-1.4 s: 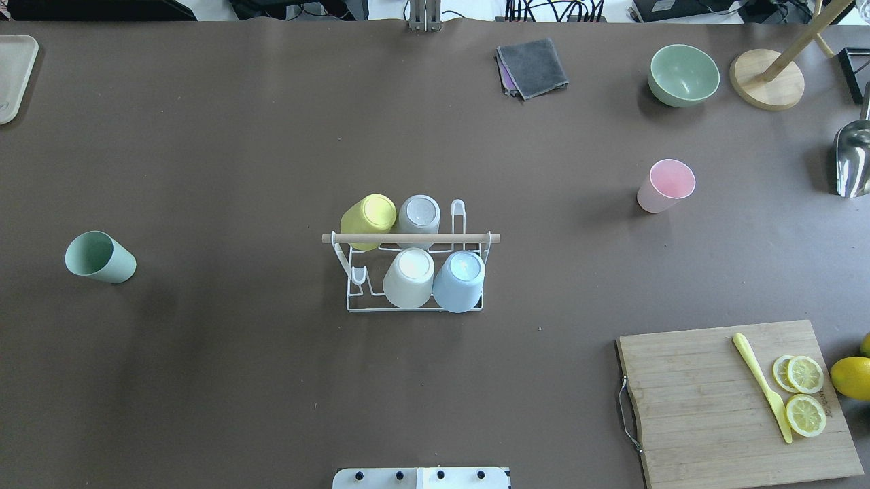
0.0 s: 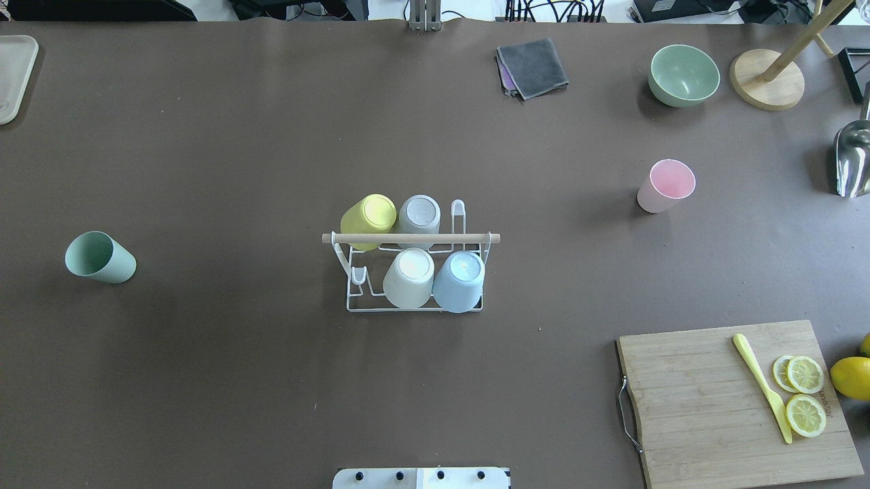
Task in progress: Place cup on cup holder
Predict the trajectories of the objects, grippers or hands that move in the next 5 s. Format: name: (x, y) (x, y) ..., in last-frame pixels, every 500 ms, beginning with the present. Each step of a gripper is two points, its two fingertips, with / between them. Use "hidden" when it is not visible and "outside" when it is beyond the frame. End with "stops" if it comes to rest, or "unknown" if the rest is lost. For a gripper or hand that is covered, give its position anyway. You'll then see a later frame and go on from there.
robot's left gripper: outside outside outside outside (8, 162)/(66, 165) (33, 162)/(86, 168) (45, 169)/(96, 178) (56, 188)/(107, 196) (68, 205)/(119, 210) (76, 221)/(126, 224) (80, 230)/(131, 232)
robot's right gripper: outside outside outside (834, 187)/outside (779, 184)/(819, 147) (727, 167)/(760, 126) (699, 170)/(724, 124) (653, 180)/(672, 133) (637, 196)/(652, 149) (635, 199)/(645, 153) (642, 201)/(643, 157)

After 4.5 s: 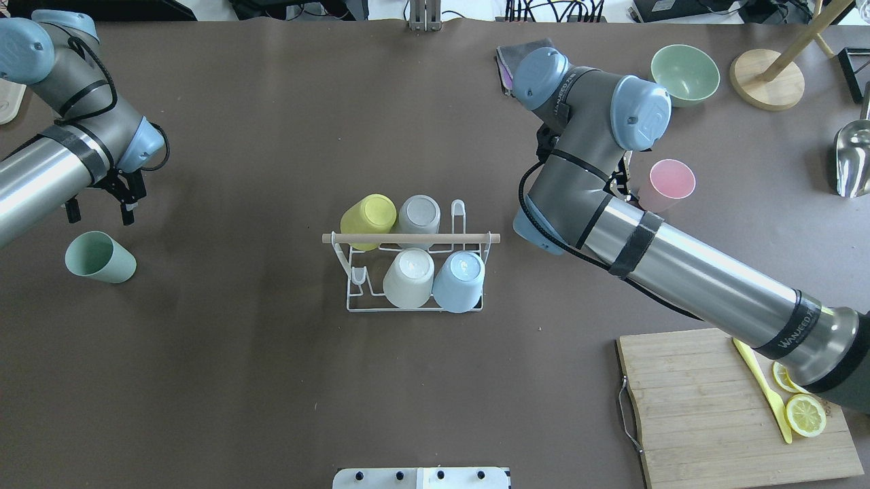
robot's left gripper: (76, 221)/(126, 223) (80, 229)/(130, 232) (83, 236)/(134, 238) (83, 239)/(134, 241) (83, 242)/(134, 245) (82, 244)/(133, 247) (77, 253)/(129, 256) (79, 261)/(131, 264) stops
robot's right gripper: (635, 199)/(646, 153) (642, 201)/(644, 156) (645, 208)/(642, 164) (655, 208)/(649, 166) (661, 212)/(655, 169) (665, 215)/(658, 173) (668, 216)/(661, 174) (671, 214)/(664, 172) (677, 217)/(670, 174) stops

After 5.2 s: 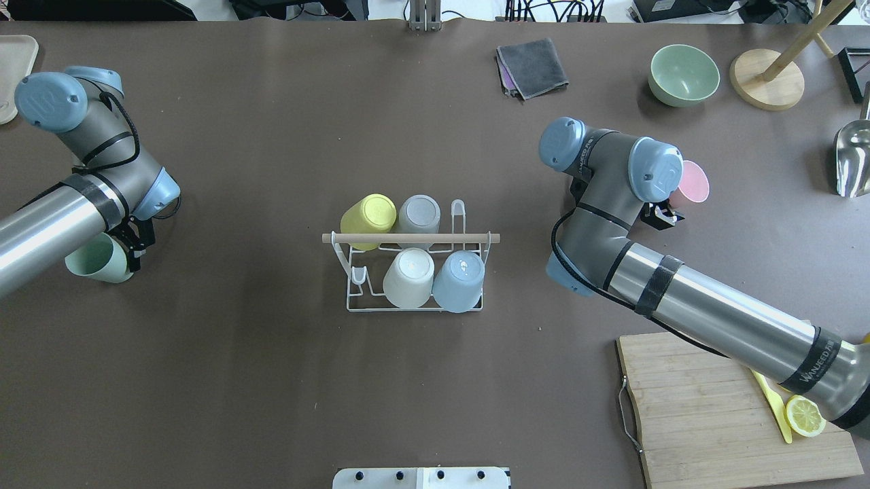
mint green cup: (101, 257) (101, 257) (102, 259) (100, 261) (87, 255) (64, 226) (38, 192) (64, 158) (130, 125) (196, 94) (242, 75)
pink cup: (678, 186) (680, 186) (681, 187) (683, 187) (687, 177) (689, 163) (691, 147) (694, 137) (699, 133) (702, 130) (683, 143)
robot's left gripper: (81, 267)/(132, 271) (84, 268)/(135, 271) (89, 270)/(135, 273) (93, 275)/(130, 278) (83, 269)/(122, 274) (51, 254)/(93, 262) (32, 204)/(71, 217) (46, 150)/(81, 172) (118, 99)/(144, 128) (205, 81)/(227, 112) (259, 64)/(283, 95)
robot's right gripper: (680, 218)/(673, 175) (682, 218)/(675, 175) (683, 219)/(676, 176) (687, 214)/(682, 182) (690, 205)/(686, 173) (691, 192)/(688, 159) (685, 173)/(685, 140) (692, 155)/(699, 123) (696, 147)/(706, 116) (680, 158)/(687, 126) (658, 168)/(669, 140)

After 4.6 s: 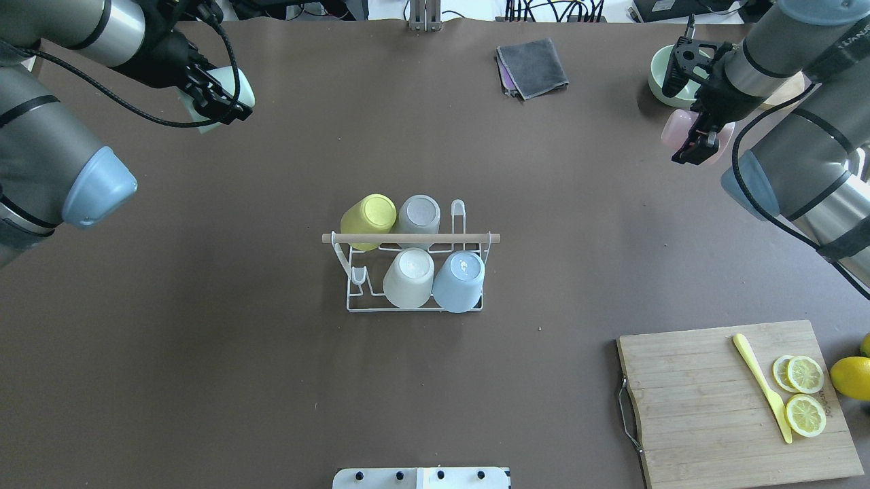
mint green cup: (217, 98) (249, 69) (261, 103) (322, 135) (331, 184) (336, 236) (342, 287) (343, 277) (350, 258) (356, 248) (355, 246)
pink cup: (696, 136) (679, 146) (668, 146) (675, 135) (643, 126) (608, 116) (572, 106) (537, 118) (513, 129) (496, 141) (474, 170)
robot's left gripper: (226, 82)/(247, 114) (259, 51)/(284, 82) (271, 78)/(298, 109) (327, 111)/(361, 142) (343, 197)/(379, 231) (338, 262)/(373, 296) (342, 265)/(376, 298) (341, 245)/(376, 277) (347, 230)/(382, 260) (353, 219)/(389, 248) (352, 218)/(387, 246)
robot's right gripper: (675, 161)/(682, 129) (653, 169)/(665, 143) (643, 170)/(652, 142) (651, 162)/(657, 132) (647, 132)/(651, 101) (617, 104)/(624, 70) (542, 116)/(556, 82) (494, 133)/(509, 103) (482, 137)/(493, 106) (467, 156)/(473, 116) (447, 192)/(450, 150)

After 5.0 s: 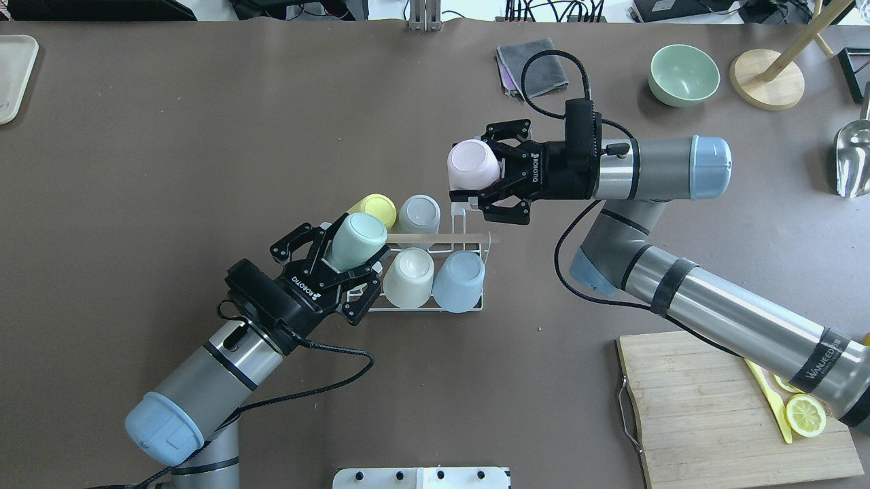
mint green cup: (355, 246) (355, 248) (353, 251) (352, 274) stops
pink cup: (473, 173) (458, 175) (453, 177) (453, 180) (456, 184) (457, 209) (457, 222) stops
robot's left gripper: (352, 218)/(387, 246) (351, 220)/(386, 248) (349, 223)/(383, 251) (336, 224)/(380, 259) (332, 217)/(379, 254) (320, 156)/(370, 198) (253, 38)/(304, 82) (184, 25)/(226, 64) (119, 82)/(163, 112) outside/(42, 138) outside
robot's right gripper: (446, 193)/(449, 152) (432, 196)/(436, 156) (428, 199)/(432, 159) (429, 204)/(432, 164) (432, 208)/(435, 169) (435, 212)/(439, 167) (438, 217)/(443, 164) (452, 202)/(456, 151) (479, 149)/(485, 107) (510, 120)/(529, 93) (551, 111)/(587, 93)

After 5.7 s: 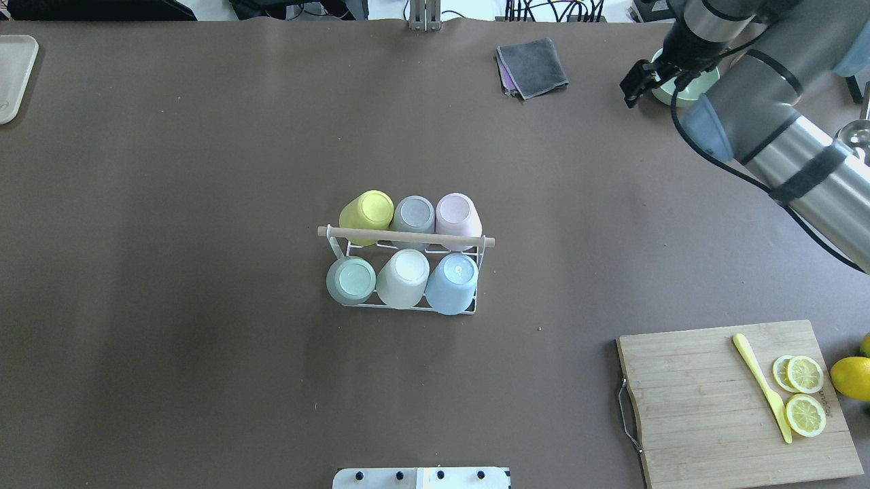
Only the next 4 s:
robot's right gripper: (630, 104)/(676, 88) (769, 131)/(822, 125) outside outside outside outside outside stops

